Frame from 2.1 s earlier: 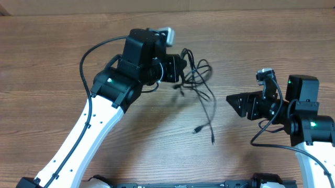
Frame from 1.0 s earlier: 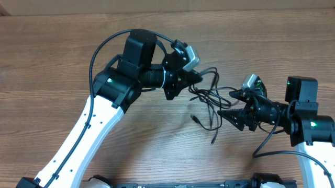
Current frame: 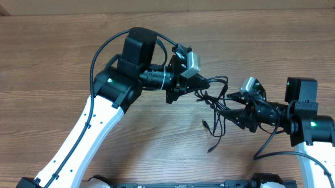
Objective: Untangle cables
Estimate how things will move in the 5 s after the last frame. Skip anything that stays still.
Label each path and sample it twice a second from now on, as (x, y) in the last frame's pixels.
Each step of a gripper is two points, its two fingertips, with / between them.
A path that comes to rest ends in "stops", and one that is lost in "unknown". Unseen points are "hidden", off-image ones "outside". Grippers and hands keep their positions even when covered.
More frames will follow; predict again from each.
black cable with slim silver plug: (216, 107) (214, 107) (206, 102) (198, 98) (191, 91) (190, 75) (189, 60) (185, 74) (181, 88) (180, 91) (180, 91)
thin black USB cable: (215, 102) (212, 101) (205, 96) (198, 90) (192, 83) (190, 68) (188, 52) (182, 64) (175, 76) (174, 78) (173, 78)
black cable with wide silver USB plug: (215, 99) (214, 98) (207, 93) (200, 88) (194, 80) (192, 65) (189, 50) (181, 63) (173, 77) (172, 79) (171, 78)
robot's left gripper: (209, 85)/(209, 85) (205, 79)/(205, 79) (187, 66)/(187, 66) (169, 64)/(169, 64) (164, 58)/(164, 58) (176, 17)/(176, 17) (160, 22)/(160, 22) (163, 20)/(163, 20) (143, 56)/(167, 50) (115, 80)/(143, 76) (97, 79)/(125, 71)
robot's right gripper: (220, 110)/(226, 97) (223, 105)/(223, 105) (220, 102)/(220, 102) (225, 94)/(225, 94) (232, 93)/(251, 83) (233, 98)/(257, 94) (233, 99)/(257, 94) (232, 96)/(255, 91) (231, 96)/(254, 91) (227, 95)/(248, 89) (205, 78)/(220, 79)

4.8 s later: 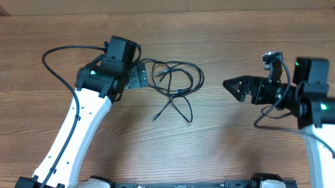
black cable with slim silver plug: (180, 91) (180, 91) (180, 91) (180, 91) (180, 91) (182, 83) (197, 67) (217, 48) (253, 65) (291, 85) (312, 96)
thin black USB cable: (174, 78) (172, 78) (172, 78) (172, 78) (172, 78) (171, 76) (176, 78) (184, 82) (185, 81) stops
robot's left gripper: (110, 80)/(139, 74) (91, 78)/(120, 72) (90, 79)/(118, 75) (83, 80)/(111, 76) stops
robot's right gripper: (225, 84)/(243, 84) (177, 74)/(192, 74) (152, 78)/(170, 77) (143, 81)/(159, 79) (153, 86)/(153, 86) (160, 65)/(160, 65) (198, 32)/(198, 32) (216, 17)/(216, 17) (256, 14)/(256, 14) (334, 31)/(334, 31) outside

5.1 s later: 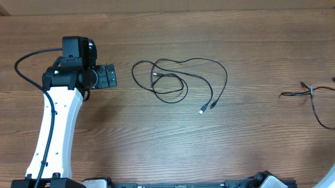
black cable with slim silver plug: (317, 98) (321, 108) (326, 120) (330, 125) (333, 131) (329, 127) (325, 123) (322, 121) (322, 122) (321, 123) (319, 125)
robot's right gripper: outside outside outside outside outside outside outside outside (331, 78)/outside (304, 74)/(319, 95) (288, 102)/(302, 124)

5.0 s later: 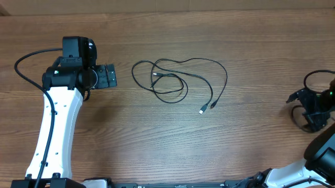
thin black USB cable: (186, 78) (186, 78) (186, 78) (186, 78) (186, 78) (186, 79) (186, 77) (189, 52) (219, 33) (273, 47) (290, 60)
robot's right gripper: (288, 102)/(302, 124) (286, 106)/(301, 129) (244, 88)/(264, 101) (213, 75)/(233, 79) (205, 68)/(226, 60) (194, 72)/(209, 57) (203, 67)/(203, 67) (219, 23)/(219, 23) outside outside outside

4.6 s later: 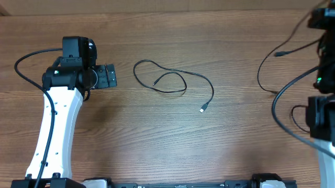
thin black USB cable: (285, 52) (291, 62) (298, 72) (302, 76) (305, 78) (308, 80) stops
robot's right gripper: outside outside outside outside outside (324, 62)/outside (310, 44)/(329, 55) (224, 61)/(241, 67) (182, 76)/(204, 83) (171, 71)/(191, 87) (170, 73)/(185, 91)

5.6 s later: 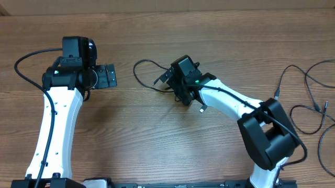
black cable with wide silver USB plug: (173, 81) (170, 83) (187, 73) (237, 39) (292, 40) (304, 43) (294, 37) (284, 40) (274, 44) stops
robot's right gripper: (164, 78)/(179, 94) (172, 88)/(172, 88) (177, 60)/(177, 60) outside outside outside outside (333, 23)/(334, 24) (318, 24)/outside (289, 37)/(307, 53) (259, 50)/(280, 61)

